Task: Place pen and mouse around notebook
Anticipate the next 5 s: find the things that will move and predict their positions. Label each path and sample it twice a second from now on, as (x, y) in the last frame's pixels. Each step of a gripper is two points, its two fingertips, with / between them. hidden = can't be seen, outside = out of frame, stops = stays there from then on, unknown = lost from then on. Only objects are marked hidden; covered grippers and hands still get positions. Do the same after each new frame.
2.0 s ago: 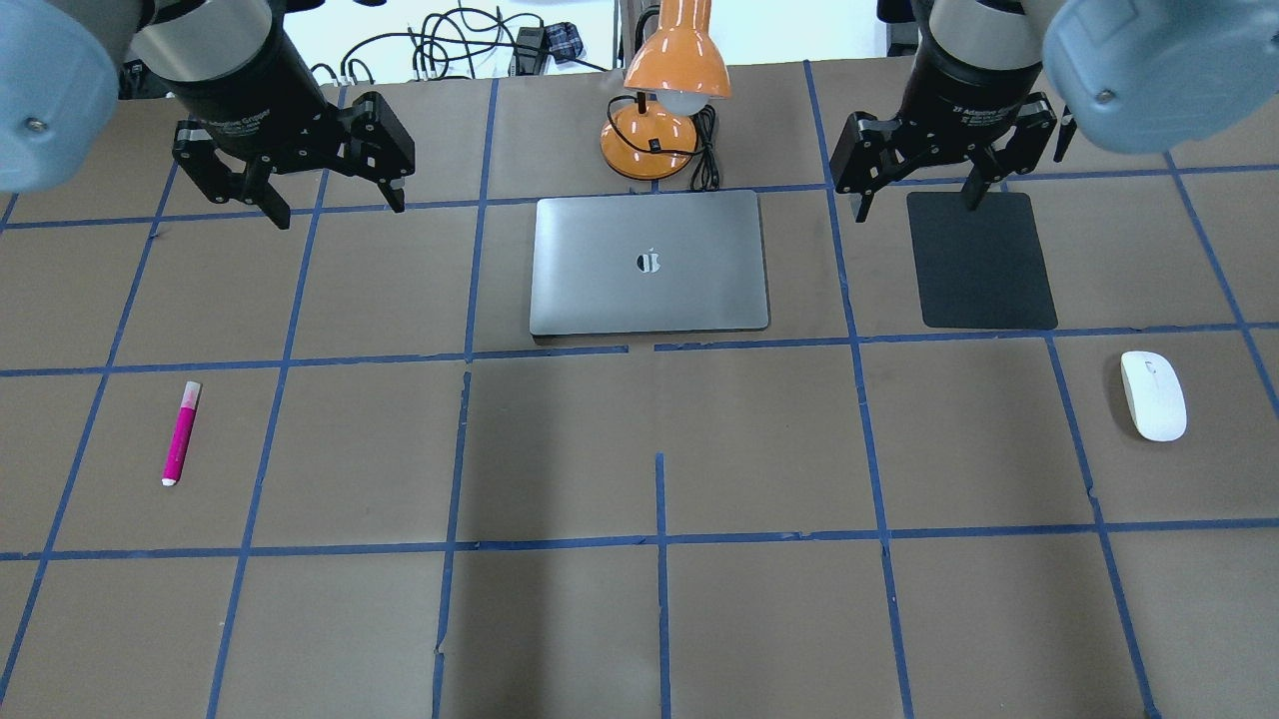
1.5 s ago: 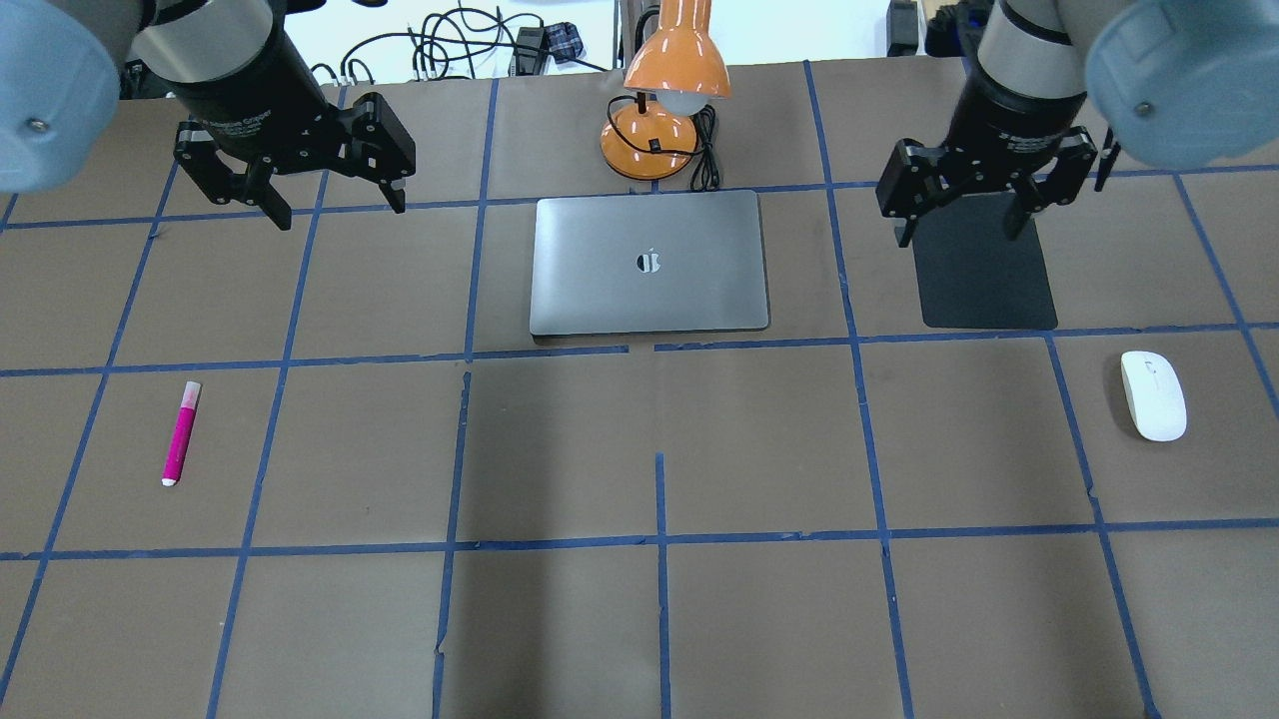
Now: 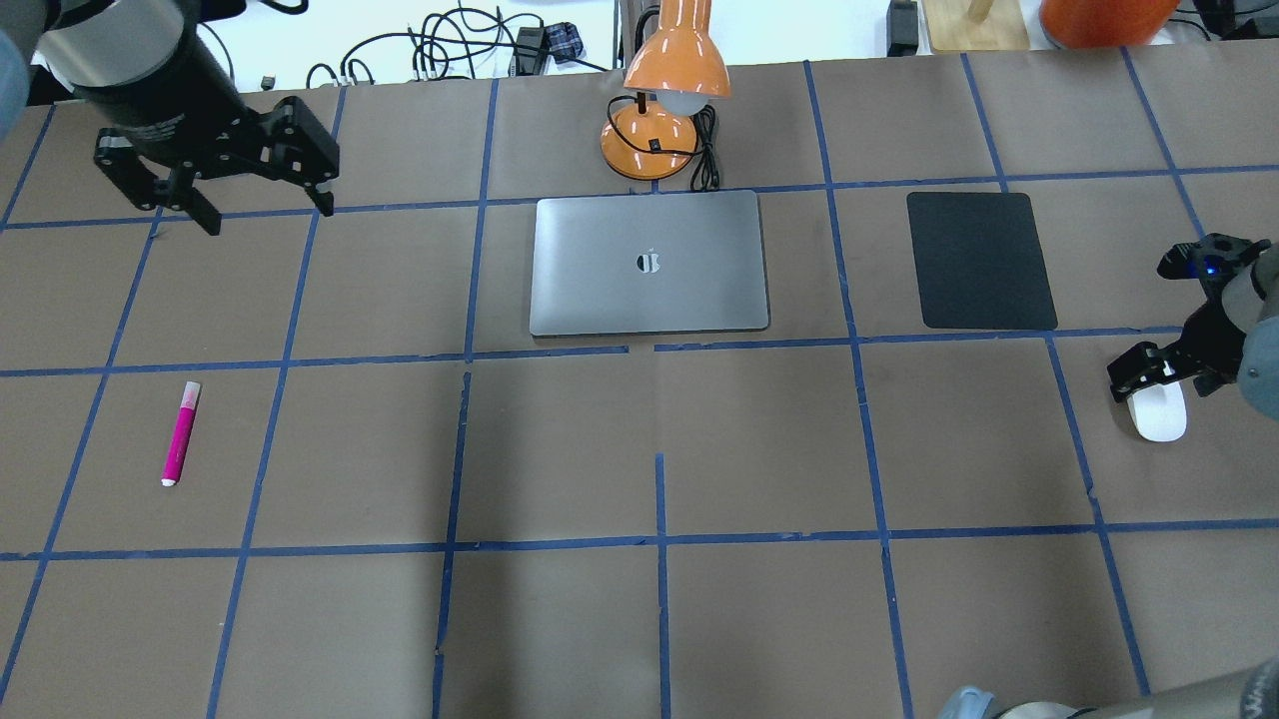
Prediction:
white computer mouse: (1153, 395) (1153, 395) (1160, 381) (1161, 361) (1071, 267) (999, 233) (976, 237) (969, 246) stops
pink pen: (180, 433) (180, 433) (180, 433) (180, 433) (180, 433) (177, 425) (193, 399) (314, 347) (471, 361) (604, 393) (647, 426)
robot's left gripper: (142, 266)/(238, 252) (74, 382)/(149, 377) (121, 444)/(188, 445) (143, 456)/(204, 456) (162, 461)/(202, 459) (174, 457)/(186, 456) (205, 415)/(219, 410) (354, 362)/(367, 353) (542, 381)/(549, 369) (656, 411)/(657, 398) (674, 437)/(675, 425)
robot's right gripper: (1119, 391)/(1195, 386) (1117, 389)/(1191, 384) (1134, 396)/(1185, 392) (1132, 360)/(1183, 356) (1040, 255)/(1091, 250) (957, 222)/(1002, 218) (949, 239)/(995, 235) (945, 230)/(1015, 225) (943, 210)/(1020, 205) (912, 218)/(1001, 214) (887, 218)/(988, 213)

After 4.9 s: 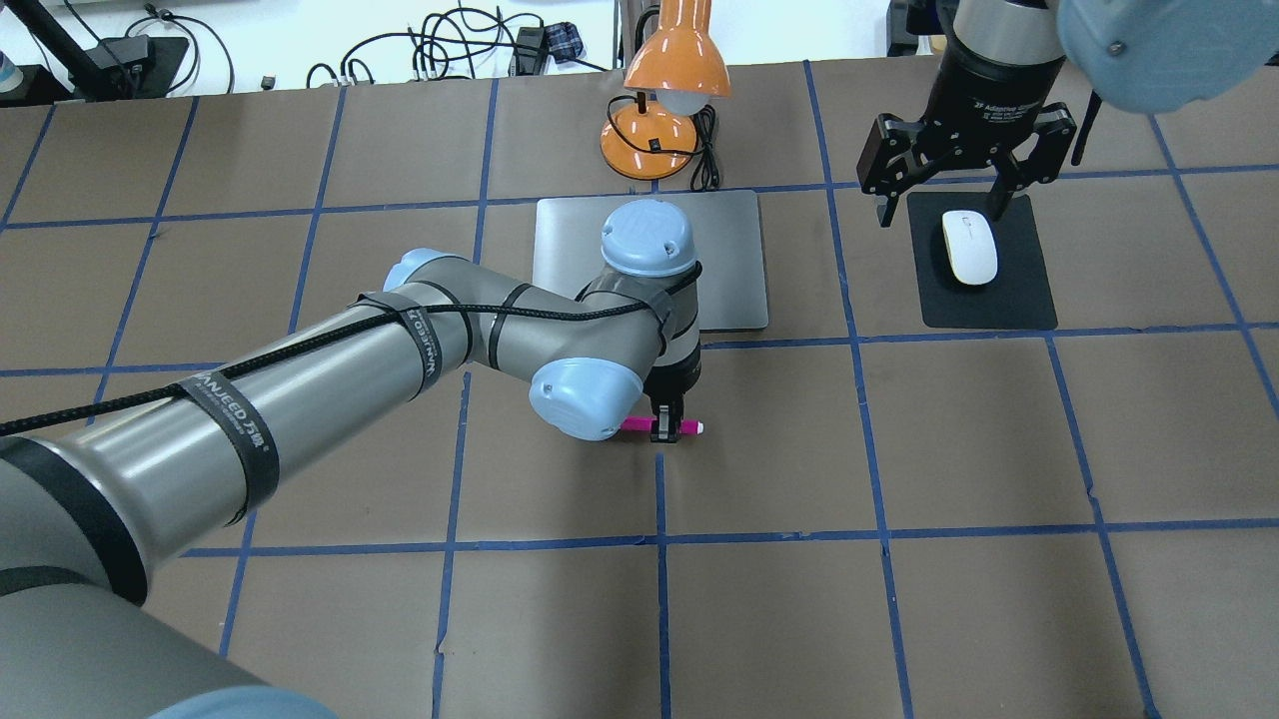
robot's left gripper: (674, 435)/(675, 423) (668, 436)/(674, 395) (595, 395)/(651, 344) (450, 314)/(536, 285) (302, 283)/(402, 261) (276, 283)/(379, 266) (273, 280)/(376, 263) stops
robot's right gripper: (886, 220)/(986, 215) (888, 200)/(994, 192) (856, 194)/(959, 181) (852, 193)/(955, 181) (854, 182)/(957, 167) (863, 187)/(966, 173) stops

